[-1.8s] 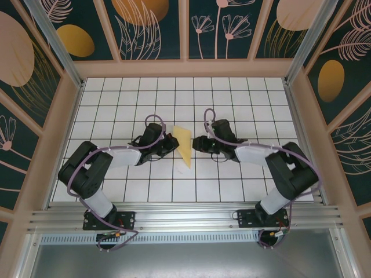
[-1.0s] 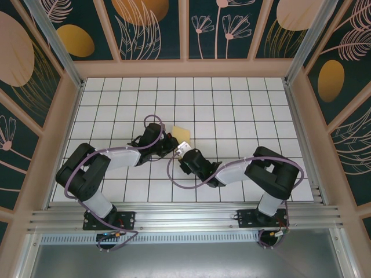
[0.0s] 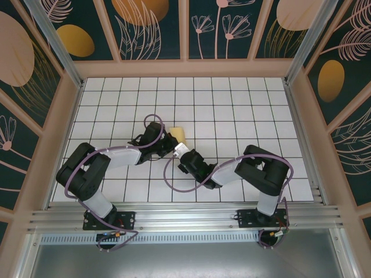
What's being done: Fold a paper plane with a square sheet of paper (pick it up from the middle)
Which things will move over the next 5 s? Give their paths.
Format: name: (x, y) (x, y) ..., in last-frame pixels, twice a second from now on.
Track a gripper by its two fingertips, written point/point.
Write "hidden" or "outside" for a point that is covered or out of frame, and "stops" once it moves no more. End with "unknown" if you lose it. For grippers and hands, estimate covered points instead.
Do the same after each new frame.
yellow folded paper: (179, 142) (179, 146) (180, 149) (180, 150) (180, 151) (180, 151) (181, 151) (182, 151) (184, 151) stops
robot's left gripper: (177, 144)/(178, 143) (163, 142)/(172, 136) (155, 140)/(164, 135) (163, 143)/(171, 138) (167, 144)/(175, 139) (176, 147)/(183, 142) (180, 149)/(187, 144) (181, 149)/(188, 145) (181, 148)/(189, 144) (180, 143)/(187, 139) (187, 151)/(194, 147)
robot's right gripper: (183, 153)/(184, 152) (182, 155)/(182, 155) (183, 158)/(183, 158) (184, 157)/(184, 157) (185, 160)/(185, 160) (185, 159)/(185, 159) (185, 159)/(185, 159) stops

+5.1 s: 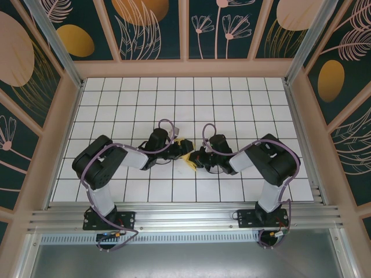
robot's right gripper: (188, 160)/(188, 160) (189, 160)/(191, 162) (191, 163)/(193, 165) (192, 161)/(194, 162) (192, 162)/(193, 163) (191, 165)/(192, 166) (191, 168)/(193, 169) (192, 169)/(193, 169) (192, 161)/(193, 161) (189, 161)/(189, 161) (191, 168)/(191, 168)

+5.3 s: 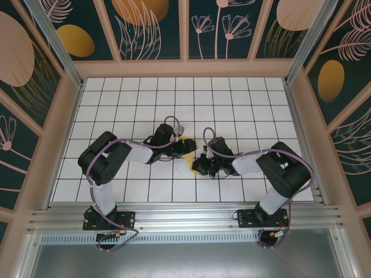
robot's right gripper: (192, 169)/(192, 169) (195, 173)/(196, 173) (192, 163)/(192, 163) (193, 160)/(193, 160) (189, 163)/(189, 163) (190, 166)/(190, 166) (188, 162)/(189, 162) (190, 165)/(190, 166) (189, 163)/(189, 163) (191, 162)/(191, 162) (189, 159)/(189, 160)

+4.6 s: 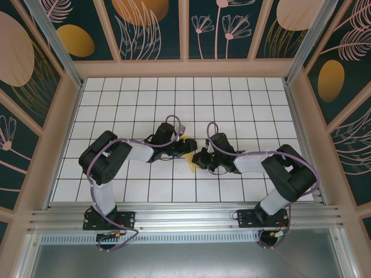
robot's left gripper: (191, 151)/(198, 148) (191, 151)/(198, 148) (191, 150)/(198, 148) (187, 144)/(195, 142) (184, 145)/(188, 144) (183, 148)/(186, 147) (175, 141)/(179, 139) (167, 133)/(172, 131) (187, 143)/(189, 142) (177, 139)/(181, 138) (170, 133)/(175, 132)

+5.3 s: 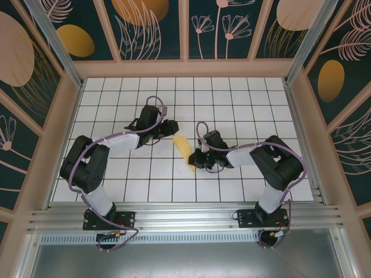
robot's left gripper: (174, 129)/(178, 127) (186, 149)/(190, 148) (185, 148)/(189, 147) (185, 148)/(188, 147) (185, 148)/(188, 147) (185, 148)/(189, 147) (183, 147)/(186, 146) (169, 136)/(173, 135) (164, 135)/(172, 132) (175, 142)/(188, 140) (176, 148)/(187, 146)
robot's right gripper: (189, 163)/(189, 164) (189, 163)/(189, 164) (186, 159)/(186, 159) (190, 168)/(191, 168) (193, 169)/(193, 169) (186, 163)/(187, 163) (187, 163)/(187, 163) (188, 166)/(188, 166) (193, 146)/(198, 148) (206, 148)/(211, 151) (205, 148)/(210, 151)

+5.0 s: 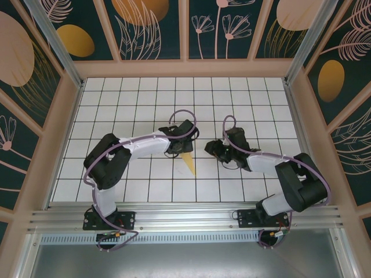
yellow folded paper: (185, 154) (184, 156) (183, 157) (182, 158) (182, 160) (181, 162) (181, 162) (181, 162) (182, 161) (183, 158) (188, 145)
robot's left gripper: (176, 148)/(187, 146) (173, 150)/(174, 150) (171, 154)/(171, 154) (170, 155)/(170, 155) (169, 156)/(170, 155) (169, 156)/(170, 156) (170, 155)/(170, 155) (170, 155)/(171, 155) (171, 156)/(171, 156) (171, 155)/(173, 155) (162, 145)/(173, 142)
robot's right gripper: (205, 148)/(210, 152) (194, 154)/(199, 157) (185, 153)/(191, 155) (183, 155)/(190, 156) (182, 157)/(188, 158) (181, 161)/(187, 162) (180, 163)/(187, 164) (179, 164)/(187, 165) (181, 163)/(187, 163) (185, 164)/(187, 164) (192, 149)/(193, 149)

